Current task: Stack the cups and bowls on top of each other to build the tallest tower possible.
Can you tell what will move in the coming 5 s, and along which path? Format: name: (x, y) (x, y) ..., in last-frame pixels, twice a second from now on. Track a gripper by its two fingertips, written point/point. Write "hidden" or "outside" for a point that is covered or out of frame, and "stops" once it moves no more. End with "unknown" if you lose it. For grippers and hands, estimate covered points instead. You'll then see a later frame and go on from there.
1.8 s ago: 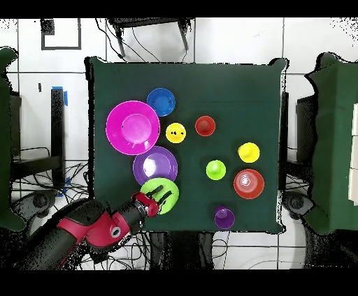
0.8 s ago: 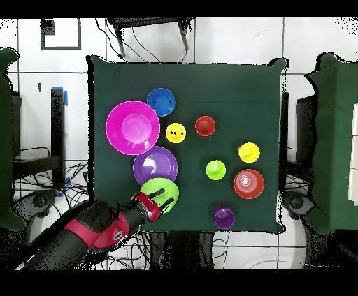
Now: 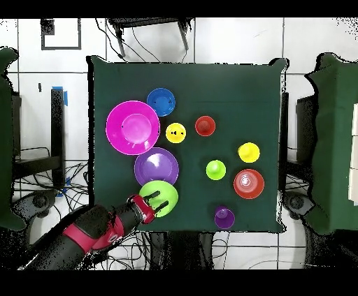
light green bowl: (158, 199) (156, 201) (154, 202) (154, 202) (154, 202) (154, 203) (153, 205) stops
shallow purple bowl: (157, 169) (158, 167) (159, 167) (159, 167) (159, 167) (158, 168) (160, 170) (164, 168) stops
gripper: (159, 193)/(166, 201) (152, 194)/(160, 202) (140, 189)/(148, 196) (138, 185)/(147, 192) (144, 189)/(152, 197) (144, 191)/(152, 198) (142, 189)/(150, 196) (140, 190)/(149, 197) (139, 191)/(148, 198) (138, 193)/(146, 199) (130, 196)/(139, 202)

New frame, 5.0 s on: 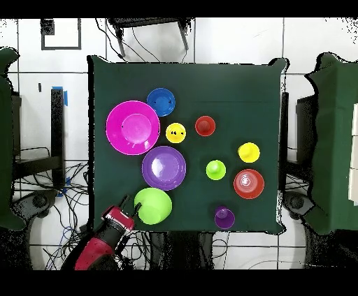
gripper: (132, 195)/(141, 201) (125, 198)/(134, 205) (123, 201)/(131, 208) (120, 205)/(127, 212) (119, 210)/(125, 217) (124, 212)/(130, 219) (124, 211)/(130, 218) (124, 211)/(130, 218) (124, 211)/(130, 219) (123, 212)/(129, 219) (120, 221)/(126, 228)

